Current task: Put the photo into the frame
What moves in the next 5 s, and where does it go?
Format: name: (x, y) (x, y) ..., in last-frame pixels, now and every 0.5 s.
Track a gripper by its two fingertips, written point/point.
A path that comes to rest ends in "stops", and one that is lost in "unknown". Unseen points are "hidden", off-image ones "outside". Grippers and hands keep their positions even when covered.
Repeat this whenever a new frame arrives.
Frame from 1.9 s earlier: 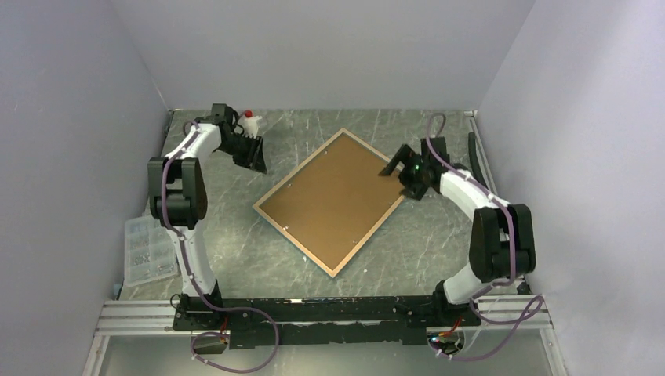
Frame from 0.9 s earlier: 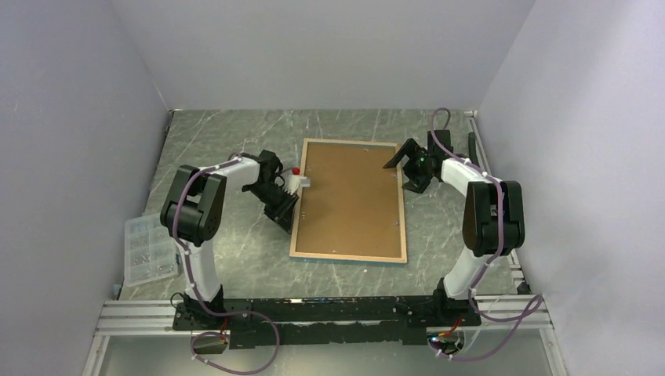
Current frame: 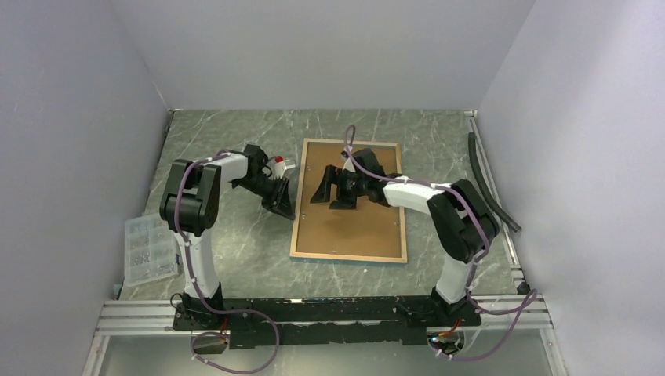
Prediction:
robot's right gripper: (312, 200)/(329, 206) (295, 204)/(311, 210) (289, 207)/(305, 213) (286, 208)/(302, 213) (285, 209)/(300, 213) (283, 211)/(298, 214) (283, 213)/(299, 214) (286, 210)/(303, 211) (286, 213)/(302, 212) (285, 218)/(300, 216) (292, 206)/(309, 206)

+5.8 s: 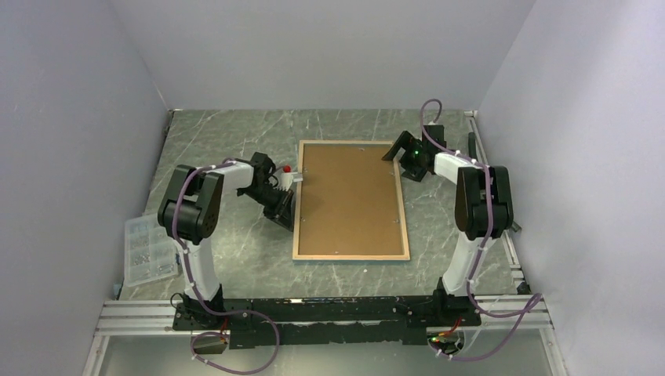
robot's left gripper: (293, 229)/(294, 229) (298, 229)/(299, 229) (283, 182)/(286, 181) (293, 176)/(295, 174) (298, 177)/(299, 176) stops
robot's right gripper: (383, 159)/(402, 175) (383, 175)/(400, 190) (357, 146)/(375, 157) (314, 160)/(330, 167) (304, 163)/(318, 167) (295, 169)/(308, 172) (292, 173)/(305, 175) (291, 176)/(304, 178) (291, 178)/(304, 178) (290, 180)/(303, 179) (300, 178)/(309, 179)

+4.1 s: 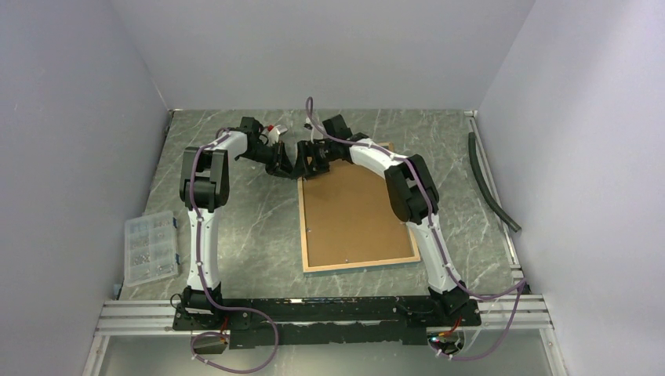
robot's left gripper: (298, 177)/(299, 177) (298, 178)/(298, 178) (299, 180)/(299, 180) (299, 180)/(299, 180) (299, 180)/(299, 180) (299, 180)/(299, 180) (299, 181)/(299, 180) (297, 186)/(297, 186) (283, 190)/(284, 190) (289, 224)/(289, 224) (293, 230)/(293, 231)
robot's right gripper: (291, 179)/(304, 178) (290, 181)/(303, 179) (302, 175)/(309, 176) (304, 177)/(305, 177) (306, 180)/(307, 180) (304, 180)/(305, 180) (303, 182)/(304, 182) (296, 183)/(303, 185) (330, 145)/(347, 155) (393, 154)/(412, 170) (362, 155)/(382, 167)

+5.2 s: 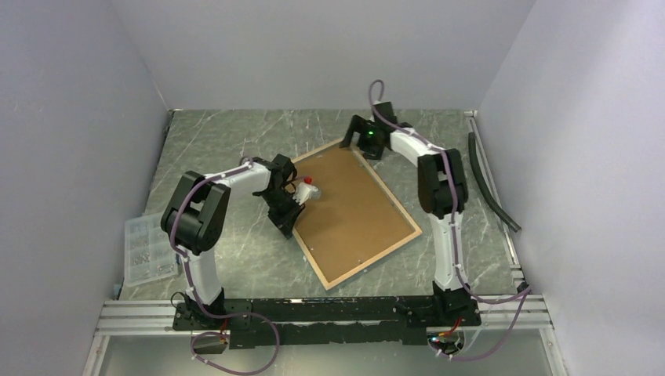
blue-edged wooden picture frame: (345, 209) (337, 215) (332, 218) (332, 218) (332, 218) (334, 222) (346, 214) stops
robot's left gripper: (290, 237)/(290, 237) (297, 243)/(298, 246) (254, 161)/(258, 161) (268, 180)/(272, 179) (271, 187)/(273, 187) (271, 193)/(273, 193) (276, 213)/(278, 213) (275, 202)/(278, 201) stops
robot's right gripper: (340, 148)/(361, 157) (330, 152)/(352, 160) (374, 179)/(398, 193) (378, 221)/(400, 238) (387, 220)/(409, 237) (383, 227)/(405, 245) (396, 193)/(419, 209) (361, 165)/(381, 178) (299, 178)/(315, 188) (282, 180)/(298, 190) (279, 181)/(294, 191)

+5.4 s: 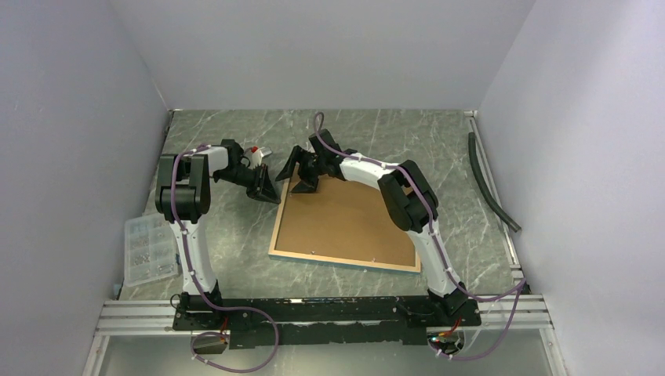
blue-edged wooden picture frame: (348, 215) (348, 215) (348, 215) (348, 215) (348, 215) (348, 215) (348, 215) (348, 215) (346, 214) (340, 212) (331, 210)
robot's left gripper: (280, 201)/(281, 201) (280, 201)/(281, 201) (280, 201)/(281, 201) (280, 201)/(281, 201) (280, 201)/(281, 201) (279, 201)/(281, 200) (263, 183)/(273, 181) (250, 187)/(262, 191) (248, 182)/(260, 192) (243, 201)/(251, 230) (260, 204)/(255, 232)
robot's right gripper: (276, 180)/(292, 191) (275, 180)/(290, 191) (272, 181)/(287, 191) (283, 173)/(298, 184) (273, 184)/(289, 193) (284, 187)/(302, 189) (316, 255)/(331, 239) (324, 261)/(337, 245) (326, 261)/(330, 256) (306, 242)/(310, 237) (292, 216)/(296, 213)

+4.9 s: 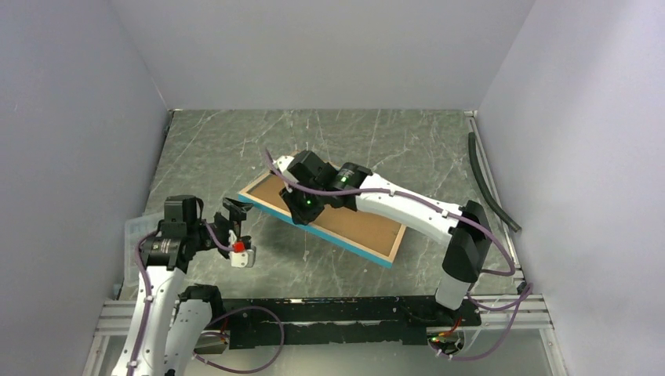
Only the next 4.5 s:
blue-edged wooden picture frame: (328, 209) (339, 212) (340, 212) (335, 205) (330, 202) (330, 203) (324, 196) (322, 177) (345, 158) (340, 173)
robot's left gripper: (254, 206)/(252, 236) (276, 186)/(271, 203) (279, 187)/(273, 203) (279, 186)/(277, 192) (273, 189)/(271, 195) (271, 188)/(270, 195) (272, 181)/(270, 193) (250, 137)/(263, 170) (229, 135)/(247, 153) (229, 160)/(247, 170)
robot's right gripper: (295, 221)/(299, 217) (297, 216)/(301, 213) (298, 215)/(301, 213) (294, 208)/(310, 197) (328, 214)/(343, 187) (333, 235)/(343, 208) (332, 213)/(337, 202) (322, 178)/(328, 171) (349, 123)/(354, 123) (366, 167)/(370, 170)

